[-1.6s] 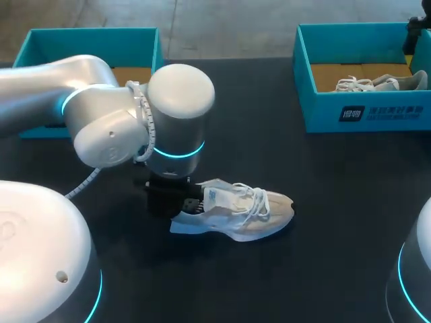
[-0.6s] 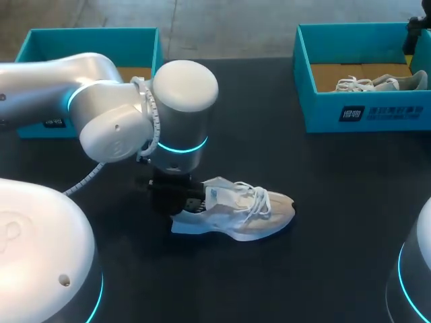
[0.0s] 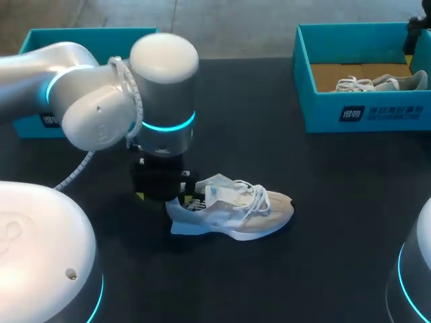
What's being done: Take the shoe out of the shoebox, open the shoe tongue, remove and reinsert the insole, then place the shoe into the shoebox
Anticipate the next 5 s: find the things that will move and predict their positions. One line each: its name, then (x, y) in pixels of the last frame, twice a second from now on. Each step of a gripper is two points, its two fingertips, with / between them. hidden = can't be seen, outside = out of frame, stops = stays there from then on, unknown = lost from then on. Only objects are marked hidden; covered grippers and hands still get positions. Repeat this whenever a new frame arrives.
robot's left gripper: (182, 198)/(146, 196) (175, 174)/(135, 182) (161, 151)/(123, 169) (154, 151)/(123, 176) (151, 150)/(121, 176) (152, 145)/(124, 171) (138, 143)/(118, 172) (133, 154)/(117, 185) (133, 164)/(120, 196) (128, 171)/(119, 203) (136, 173)/(126, 203)

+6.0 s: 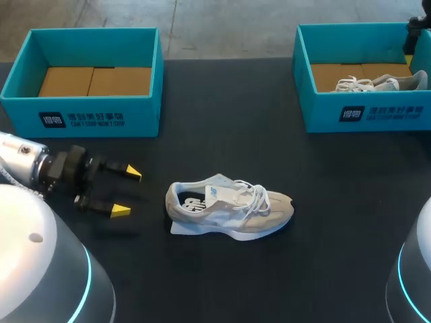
robot's left gripper: (140, 179)/(130, 209) (138, 188)/(128, 217) (136, 190)/(125, 219) (136, 190)/(125, 219) (136, 190)/(125, 219) (139, 190)/(130, 219) (149, 192)/(142, 221) (156, 194)/(151, 223) (164, 193)/(160, 222) (171, 193)/(167, 222) (177, 194)/(173, 223)

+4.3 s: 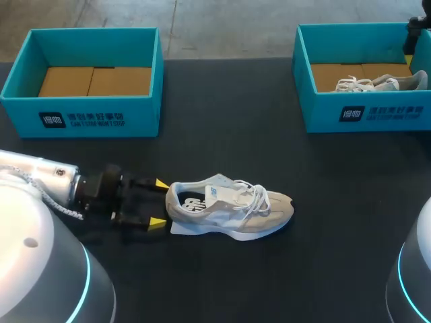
robot's left gripper: (168, 192)/(165, 221) (174, 193)/(171, 222) (181, 195)/(177, 223) (188, 196)/(185, 224) (193, 197)/(190, 225) stops
robot's right gripper: (410, 65)/outside (409, 65)/outside (409, 65)/outside (409, 65)/outside (410, 65)/outside (410, 65)/outside (410, 65)/outside (409, 63)/outside (382, 62)/(420, 63) (345, 73)/(384, 75) (336, 82)/(374, 83)

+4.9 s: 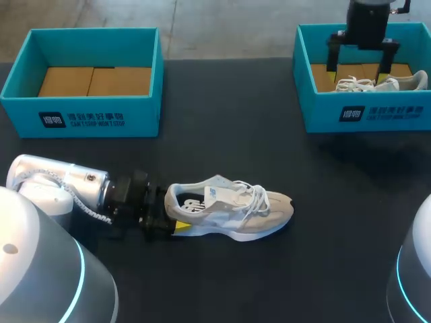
robot's right gripper: (335, 82)/(374, 83) (336, 81)/(374, 83) (313, 98)/(351, 99) (283, 123)/(322, 127) (256, 141)/(294, 144) (254, 140)/(292, 143) (222, 158)/(260, 161) (201, 172)/(239, 171) (191, 185)/(229, 181) (192, 193)/(228, 185) (197, 198)/(231, 187)

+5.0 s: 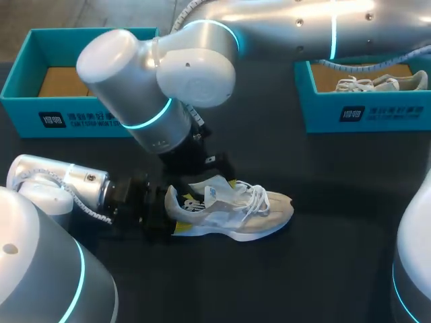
robot's right gripper: (197, 198)/(231, 187) (205, 199)/(239, 188) (212, 200)/(245, 190) (219, 197)/(253, 187) (216, 198)/(252, 191) (216, 198)/(241, 192) (221, 195)/(237, 191) (231, 189)/(232, 189) (246, 185)/(247, 185) (272, 184)/(273, 184) (278, 186)/(279, 186)

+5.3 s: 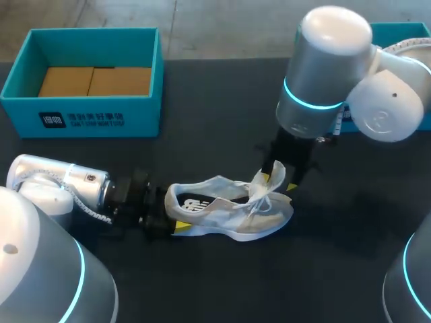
robot's right gripper: (269, 181)/(285, 187) (260, 170)/(298, 181) (250, 160)/(290, 164) (235, 151)/(275, 147) (229, 145)/(240, 141) (238, 151)/(238, 151) (227, 146)/(227, 146) (214, 151)/(214, 151) (215, 153)/(215, 153) (205, 170)/(205, 170) (203, 181)/(203, 181)

